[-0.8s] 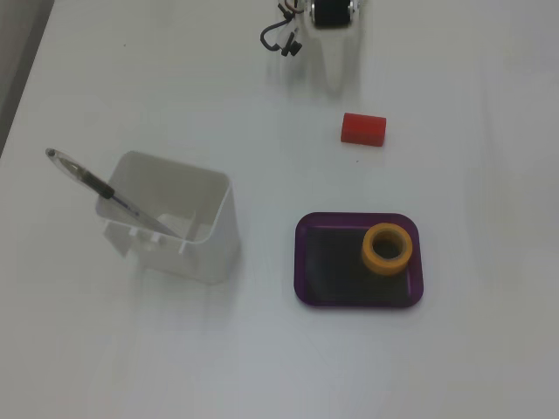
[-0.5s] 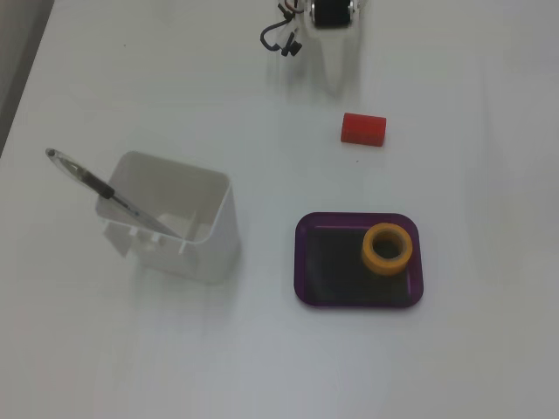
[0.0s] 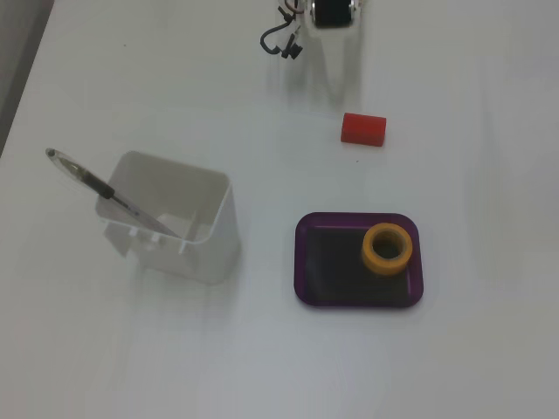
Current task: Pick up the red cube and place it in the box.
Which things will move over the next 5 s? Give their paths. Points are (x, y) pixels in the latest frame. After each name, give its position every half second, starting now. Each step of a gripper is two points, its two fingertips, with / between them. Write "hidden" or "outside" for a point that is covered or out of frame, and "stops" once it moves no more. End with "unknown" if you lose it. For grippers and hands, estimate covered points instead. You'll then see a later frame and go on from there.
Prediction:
red block: (363, 129) (363, 129) (363, 129) (363, 129) (363, 129) (368, 122) (377, 111) (356, 196) (346, 231) (326, 235) (319, 249)
purple tray: (358, 260) (358, 260) (358, 260) (358, 260) (358, 260) (358, 260) (358, 260) (358, 260) (353, 268) stops
yellow tape roll: (387, 249) (387, 249) (387, 249) (387, 249) (387, 249) (387, 249) (387, 249) (387, 249) (380, 257) stops
gripper: (335, 86)/(335, 86) (350, 76)/(350, 76) (353, 92)/(351, 118) (355, 112)/(348, 146) (372, 116)/(371, 139) (372, 117)/(372, 123) (399, 97)/(401, 99) (364, 200)/(364, 204) (349, 233)/(349, 237) (340, 237)/(339, 241) (333, 234)/(332, 238)

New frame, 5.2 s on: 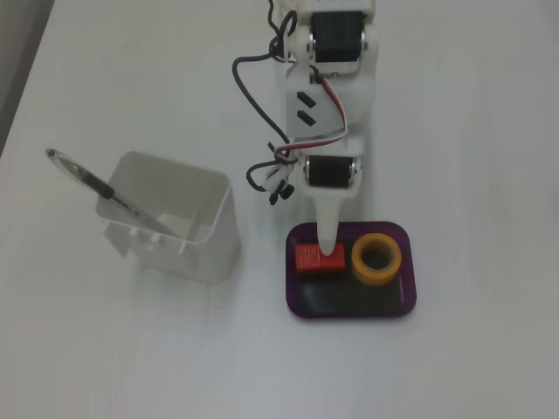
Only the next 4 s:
red block: (320, 259) (319, 247) stops
purple tray: (350, 270) (348, 254) stops
yellow tape roll: (376, 259) (375, 244) stops
gripper: (330, 231)/(328, 242) (333, 177)/(328, 197) (332, 50)/(327, 56) (330, 81)/(325, 85) (329, 91)/(326, 101) (329, 89)/(328, 90) stops

